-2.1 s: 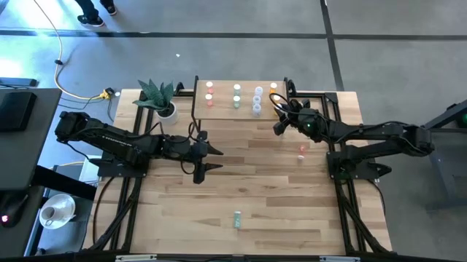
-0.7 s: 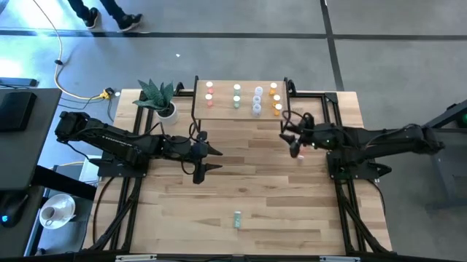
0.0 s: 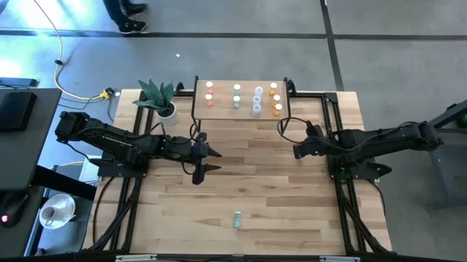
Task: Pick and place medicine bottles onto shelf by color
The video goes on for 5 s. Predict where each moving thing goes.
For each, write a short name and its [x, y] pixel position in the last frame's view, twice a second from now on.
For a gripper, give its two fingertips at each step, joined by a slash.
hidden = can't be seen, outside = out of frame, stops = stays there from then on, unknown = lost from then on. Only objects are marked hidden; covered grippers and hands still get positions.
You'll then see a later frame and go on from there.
pink bottle with white cap: hidden hidden hidden hidden hidden hidden hidden [247, 181] [244, 178] [242, 176] [241, 173]
robot's left gripper: [221, 157]/[221, 167] [221, 156]/[221, 167] [221, 156]/[221, 167] [221, 156]/[221, 167] [221, 157]/[221, 167] [221, 162]/[221, 172] [227, 173]/[228, 182] [233, 176]/[234, 184] stops
robot's right gripper: [296, 146]/[302, 145] [298, 148]/[306, 148] [297, 153]/[305, 153] [298, 156]/[303, 155] [281, 164]/[284, 162] [260, 172]/[260, 168] [251, 176]/[249, 172] [241, 180]/[239, 179] [237, 177]/[235, 176] stops

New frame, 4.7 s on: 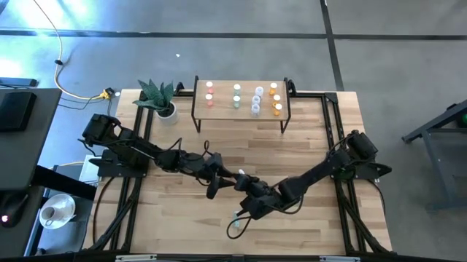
pink bottle with white cap: [242, 176] [241, 172] [240, 167] [239, 163] [220, 151] [208, 156] [204, 156] [204, 153] [203, 149] [203, 146] [202, 144]
robot's left gripper: [236, 176]/[236, 183] [236, 177]/[236, 181] [236, 176]/[236, 180] [237, 165]/[237, 169] [221, 153]/[221, 157] [209, 157]/[209, 162] [204, 158]/[204, 163] [204, 145]/[205, 150] stops
robot's right gripper: [236, 176]/[234, 175] [236, 176]/[234, 176] [234, 183]/[230, 178] [232, 182]/[232, 174] [231, 177]/[232, 169] [229, 164]/[232, 156] [217, 149]/[220, 138] [209, 133]/[209, 121] [212, 139]/[210, 128] [207, 143]/[205, 133] [205, 144]/[204, 134]

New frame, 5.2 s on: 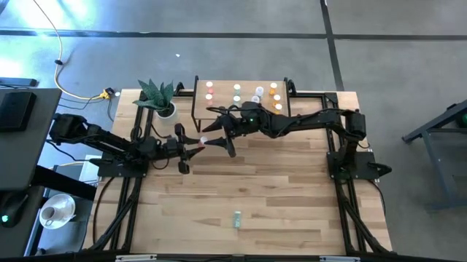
pink bottle with white cap: [202, 143] [202, 143] [203, 142] [204, 141] [205, 140] [206, 140] [208, 127] [209, 114] [209, 111] stops
robot's left gripper: [204, 142]/[205, 147] [204, 142]/[205, 147] [204, 142]/[205, 147] [206, 141]/[207, 147] [207, 141]/[207, 146] [207, 142]/[207, 147] [205, 134]/[208, 146] [203, 131]/[208, 142] [203, 130]/[208, 142] [204, 134]/[208, 145] [208, 148]/[208, 160]
robot's right gripper: [204, 143]/[203, 133] [204, 146]/[202, 135] [202, 144]/[201, 133] [202, 143]/[201, 135] [202, 142]/[202, 137] [203, 142]/[202, 138] [204, 135]/[204, 130] [205, 108]/[206, 103] [207, 90]/[209, 86] [205, 106]/[207, 103] [206, 110]/[207, 106]

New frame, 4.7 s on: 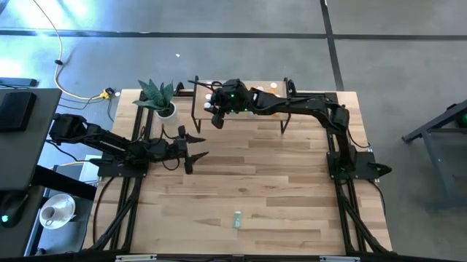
robot's right gripper: [205, 109]/[206, 105] [206, 111]/[207, 107] [205, 112]/[207, 107] [205, 111]/[207, 104] [219, 103]/[221, 95] [238, 102]/[241, 94] [242, 105]/[245, 98] [244, 109]/[246, 102] [248, 108]/[251, 100] [248, 111]/[250, 104] [250, 114]/[253, 107]

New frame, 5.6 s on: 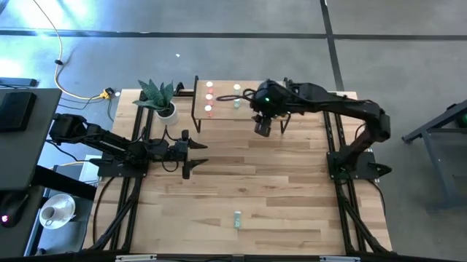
green bottle with white cap: [237, 220] [237, 220] [237, 220] [237, 220] hidden hidden hidden hidden hidden [215, 180] [211, 175]
robot's left gripper: [208, 148]/[208, 160] [207, 151]/[208, 161] [207, 154]/[208, 163] [206, 156]/[207, 165] [206, 156]/[207, 166] [206, 155]/[207, 166] [206, 155]/[207, 166] [206, 155]/[207, 166] [207, 156]/[207, 167] [208, 157]/[207, 169] [204, 159]/[201, 173]
robot's right gripper: [252, 118]/[254, 110] [256, 158]/[255, 148] [254, 193]/[252, 183] [244, 213]/[248, 205] [237, 218]/[244, 213] [235, 224]/[242, 219] [235, 226]/[242, 221] [240, 222]/[243, 219] [228, 209]/[230, 205] [221, 185]/[223, 180] [210, 178]/[212, 173]

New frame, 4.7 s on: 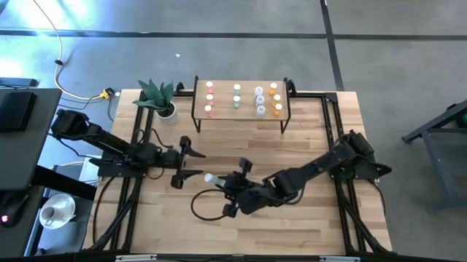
green bottle with white cap: [215, 180] [208, 172] [202, 165] [202, 166] [203, 167] [209, 168] [207, 170] hidden hidden hidden hidden
robot's left gripper: [207, 158]/[205, 171] [206, 161]/[202, 175] [208, 161]/[204, 176] [208, 163]/[205, 173] [207, 166]/[206, 171] [212, 167]/[211, 172] [210, 170]/[210, 174] [211, 168]/[211, 172] [211, 164]/[212, 168] stops
robot's right gripper: [216, 183]/[218, 178] [207, 173]/[209, 168] [206, 170]/[208, 166] [206, 170]/[207, 165] [206, 171]/[207, 166] [220, 182]/[222, 170] [232, 164]/[234, 153] [205, 170]/[205, 158] [206, 172]/[206, 160] [207, 169]/[207, 159] [208, 166]/[208, 161]

